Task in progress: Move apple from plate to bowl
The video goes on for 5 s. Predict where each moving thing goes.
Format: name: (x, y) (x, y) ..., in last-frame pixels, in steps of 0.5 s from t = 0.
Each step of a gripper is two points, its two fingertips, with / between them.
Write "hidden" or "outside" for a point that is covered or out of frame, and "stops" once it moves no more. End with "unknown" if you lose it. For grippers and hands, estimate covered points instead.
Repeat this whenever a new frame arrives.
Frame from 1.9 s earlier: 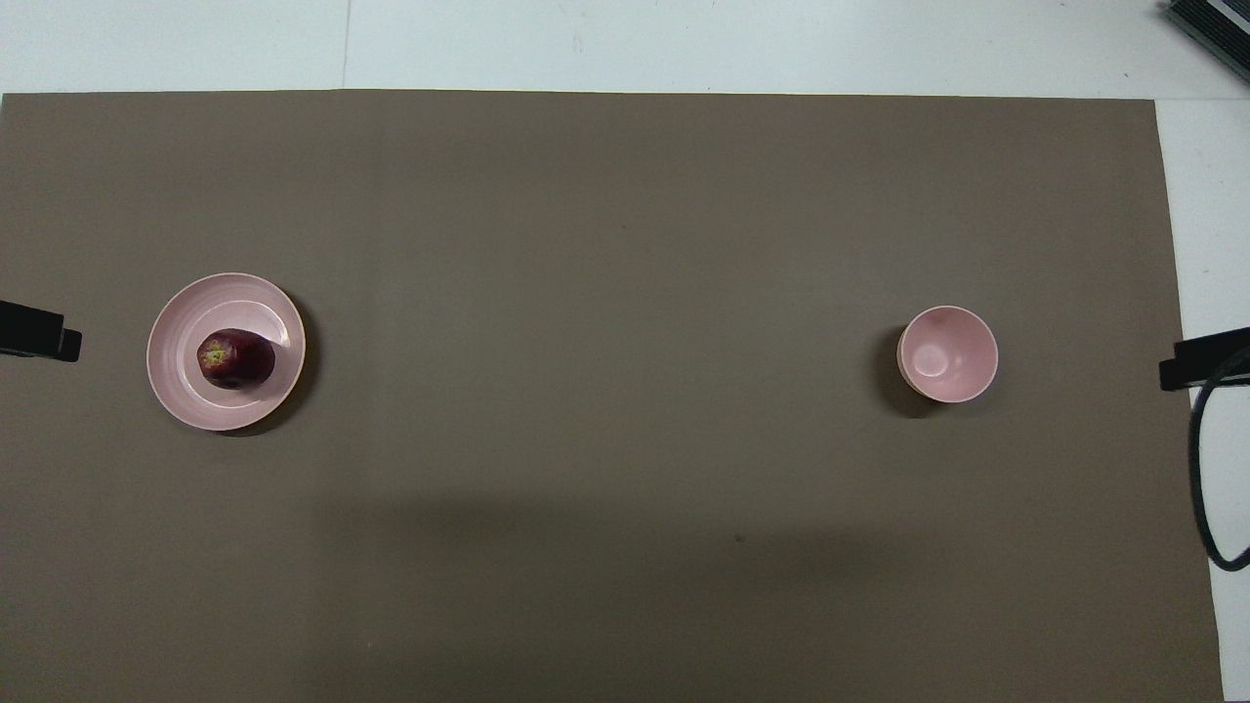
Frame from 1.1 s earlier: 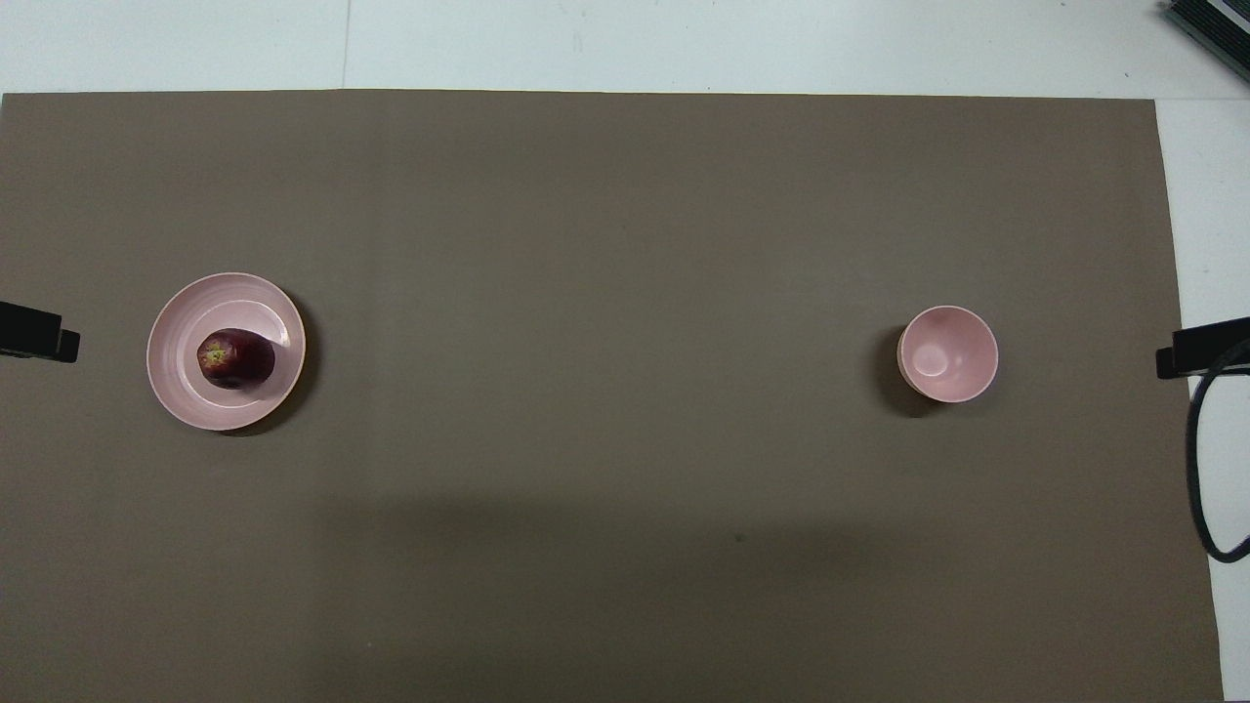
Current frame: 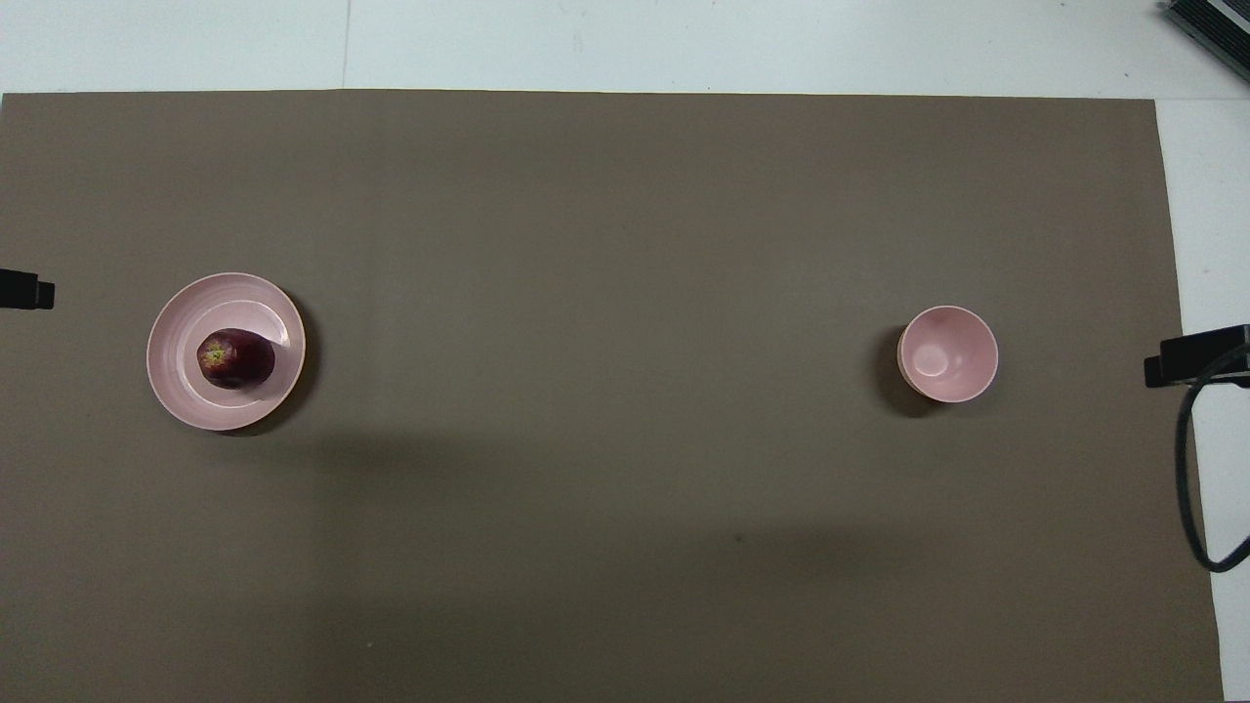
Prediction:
dark red apple: (236, 357) (236, 357) (236, 357) (233, 356) (230, 355) (224, 335) (336, 324) (490, 311) (588, 312) (620, 306) (626, 300)
robot's left gripper: (39, 293)/outside (167, 327)/(82, 321) (253, 343)/(182, 339) (257, 343)/(195, 340) (251, 340)/(202, 338) (239, 322)/(188, 319) (348, 301)/(305, 308) (510, 275)/(470, 287) (610, 294)/(568, 304) (631, 274)/(588, 286) (636, 272)/(594, 285)
robot's right gripper: outside/(1155, 373) (1245, 393)/(1129, 388) (1181, 391)/(1077, 387) (1151, 391)/(1052, 386) (1089, 385)/(996, 375) (934, 391)/(853, 354) (795, 363)/(751, 279) (669, 338)/(649, 246) (638, 329)/(621, 238) (633, 341)/(615, 252) (627, 333)/(613, 262)

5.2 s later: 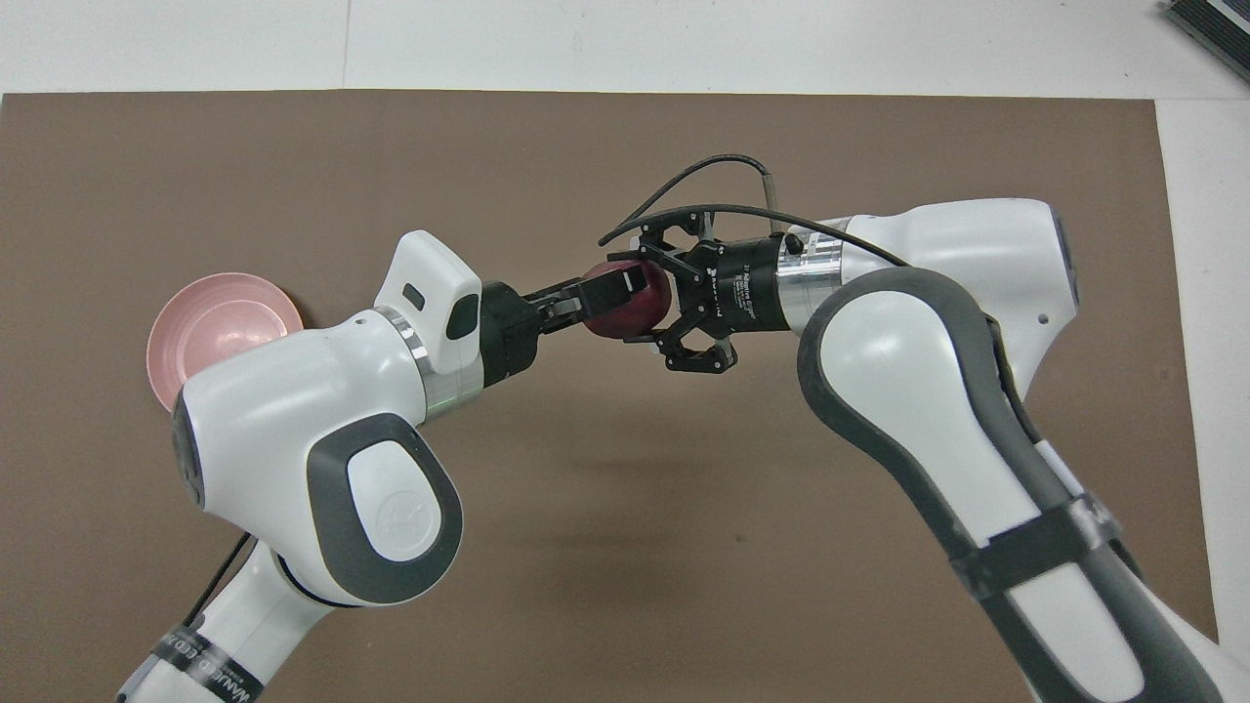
dark red apple: (627, 299) (642, 297) (680, 305) (808, 335) (916, 360) (930, 358) stops
robot's left gripper: (638, 272)/(595, 284) (647, 266)/(587, 284) (629, 255)/(570, 276) (566, 241)/(506, 258) (481, 246)/(414, 250) (420, 258)/(345, 244) (333, 268)/(243, 243) (227, 288)/(119, 266) (211, 298)/(101, 278) (177, 342)/(61, 322) (159, 366)/(41, 347)
robot's right gripper: (628, 332)/(614, 261) (647, 330)/(632, 262) (678, 328)/(660, 264) (825, 360)/(782, 318) (1009, 357)/(951, 337) (995, 343)/(940, 327) (982, 342)/(929, 326) (974, 351)/(922, 335) (988, 344)/(920, 323) (1086, 311)/(999, 292) (1231, 370)/(1119, 361)

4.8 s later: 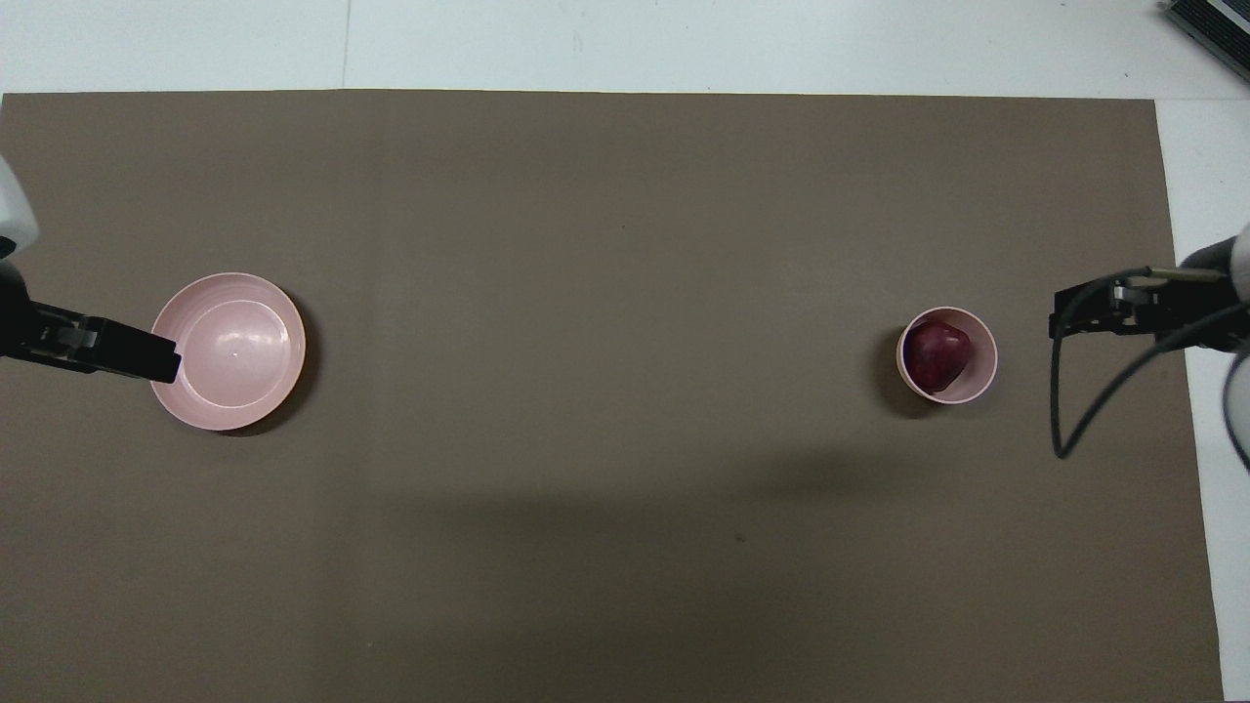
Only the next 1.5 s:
robot's right gripper: (1156, 339)/(1056, 326) outside/(1156, 391) outside/(1173, 394) outside/(1174, 389)

